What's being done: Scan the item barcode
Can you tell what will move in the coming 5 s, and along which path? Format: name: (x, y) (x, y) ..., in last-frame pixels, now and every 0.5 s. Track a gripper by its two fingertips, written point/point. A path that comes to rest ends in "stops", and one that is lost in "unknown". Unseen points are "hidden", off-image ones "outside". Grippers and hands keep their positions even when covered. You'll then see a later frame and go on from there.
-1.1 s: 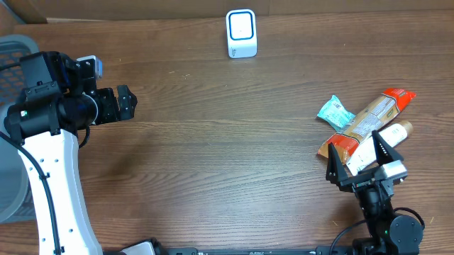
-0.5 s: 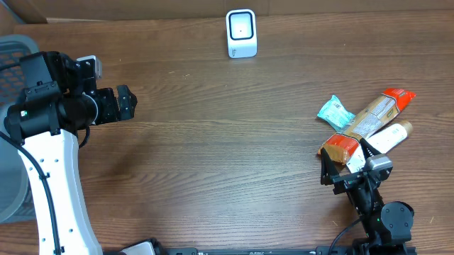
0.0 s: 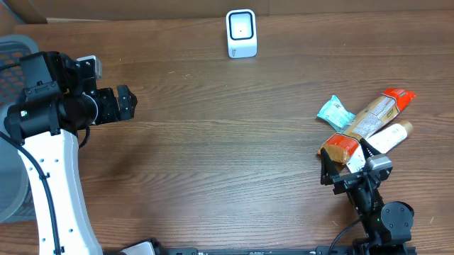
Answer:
robot's left gripper: (93, 109)/(131, 100) (93, 109)/(131, 100) (93, 109)/(131, 100) (95, 108)/(134, 100) (107, 108)/(151, 108) (109, 123)/(154, 124) (103, 125)/(151, 126) (100, 108)/(151, 111) (119, 130)/(165, 134) (125, 138)/(169, 142) (137, 145)/(176, 150)

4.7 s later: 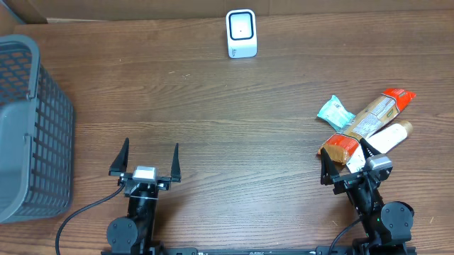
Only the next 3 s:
robot's left gripper: (129, 139)/(172, 144) (139, 148)/(177, 153) stops

